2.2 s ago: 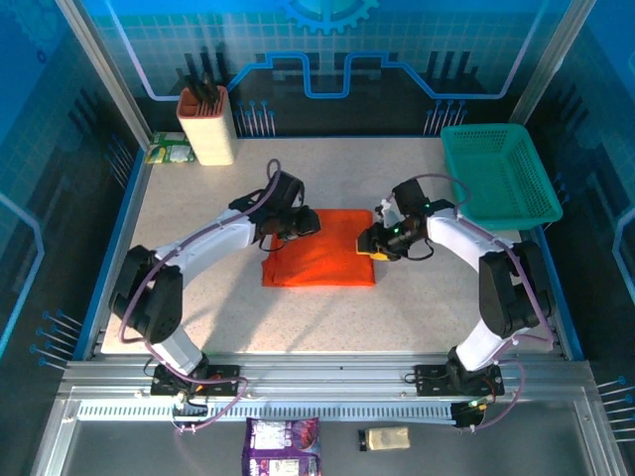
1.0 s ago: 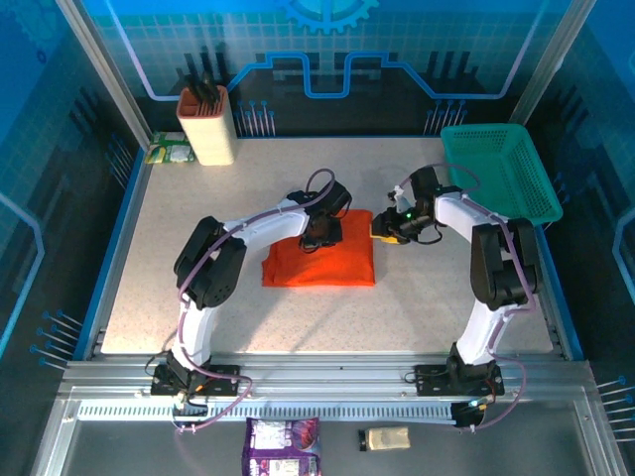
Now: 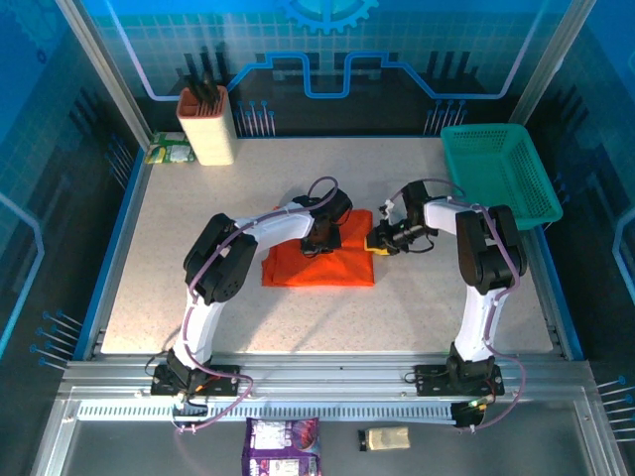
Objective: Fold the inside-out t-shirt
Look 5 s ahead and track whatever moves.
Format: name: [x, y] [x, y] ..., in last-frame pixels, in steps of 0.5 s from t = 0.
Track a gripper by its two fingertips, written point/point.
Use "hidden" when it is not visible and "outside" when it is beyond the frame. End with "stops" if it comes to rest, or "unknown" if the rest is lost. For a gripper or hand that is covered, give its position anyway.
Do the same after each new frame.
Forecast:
orange t-shirt: [319, 248] [319, 249] [326, 250] [355, 245] [344, 247] [336, 249] [335, 248] [335, 248] [337, 251] [338, 255] [337, 266]
robot's left gripper: [324, 250]/[324, 250] [320, 246]/[320, 246] [317, 251]/[317, 251] [299, 241]/[299, 241] [315, 258]/[315, 258] [314, 258]/[314, 258] [314, 258]/[314, 258] [295, 261]/[297, 260] [322, 262]/[323, 262] [297, 269]/[297, 269] [304, 243]/[305, 243]
robot's right gripper: [365, 249]/[370, 251] [368, 251]/[375, 254] [370, 252]/[370, 252] [404, 229]/[405, 229] [355, 237]/[355, 237] [314, 249]/[315, 250] [318, 241]/[318, 241] [314, 232]/[323, 236] [314, 208]/[321, 212] [342, 235]/[348, 239] [338, 233]/[345, 237]

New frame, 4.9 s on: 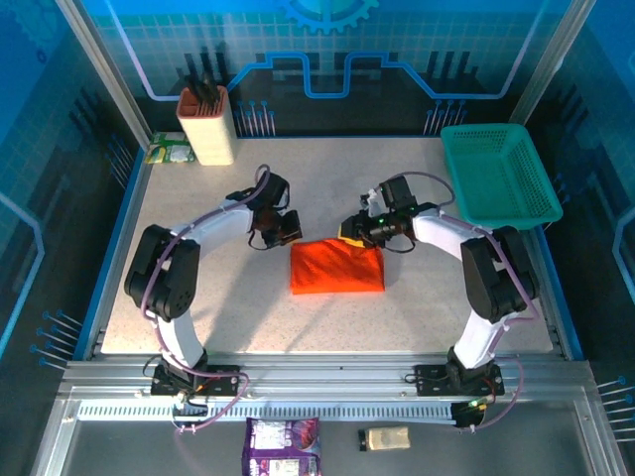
robot's left gripper: [298, 239]/[298, 239] [309, 291]/[310, 291] [317, 260]/[317, 260] [300, 262]/[300, 262] [299, 262]/[299, 262] [303, 253]/[304, 253] [348, 256]/[348, 256] [344, 268]/[344, 268] [345, 267]/[346, 267] [354, 254]/[356, 254] [354, 267]/[356, 267]
robot's right gripper: [339, 237]/[346, 241] [365, 240]/[373, 243] [371, 238]/[379, 241] [367, 251]/[376, 254] [375, 241]/[376, 241] [374, 240]/[380, 242] [378, 247]/[390, 252] [373, 260]/[388, 266] [374, 260]/[382, 263] [377, 257]/[377, 257] [369, 259]/[371, 260]

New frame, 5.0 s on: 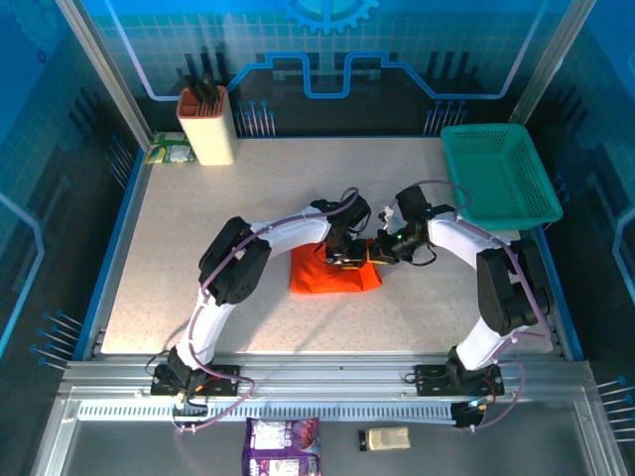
orange t-shirt: [334, 266] [334, 265] [333, 265] [333, 265] [341, 265] [395, 235] [449, 205] [361, 270] [343, 276] [333, 277] [332, 275]
robot's left gripper: [354, 267]/[356, 267] [350, 265]/[351, 265] [350, 265]/[352, 265] [350, 259]/[352, 258] [327, 269]/[328, 269] [323, 249]/[325, 249] [293, 243]/[296, 242] [270, 255]/[273, 254] [268, 254]/[272, 252] [303, 278]/[306, 277] [303, 247]/[305, 246]
robot's right gripper: [369, 259]/[371, 260] [372, 256]/[386, 262] [363, 259]/[374, 264] [371, 263]/[371, 263] [380, 262]/[380, 262] [401, 242]/[402, 242] [442, 194]/[443, 194] [329, 274]/[330, 273] [299, 262]/[314, 260] [349, 259]/[360, 262] [348, 257]/[359, 260]

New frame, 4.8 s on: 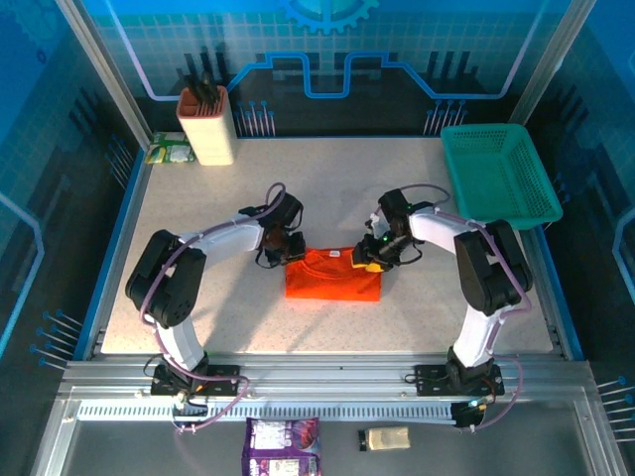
orange t-shirt: [332, 275] [332, 275] [332, 275] [332, 275] [332, 273] [279, 235] [223, 201] [202, 195] [193, 192] stops
robot's left gripper: [298, 260]/[300, 259] [307, 246]/[308, 246] [297, 240]/[304, 239] [282, 269]/[293, 266] [290, 269]/[290, 269] [242, 232]/[243, 232] [183, 204]/[183, 204] [160, 195]/[161, 195] [147, 188]/[158, 188] [146, 169]/[177, 166] [171, 231]/[205, 220]
robot's right gripper: [354, 266]/[365, 269] [332, 278]/[343, 281] [340, 272]/[351, 275] [364, 252]/[375, 256] [370, 254]/[381, 257] [386, 250]/[396, 253] [392, 250]/[402, 254] [393, 247]/[403, 251] [394, 246]/[404, 249] [398, 230]/[419, 235] [425, 221]/[459, 228]

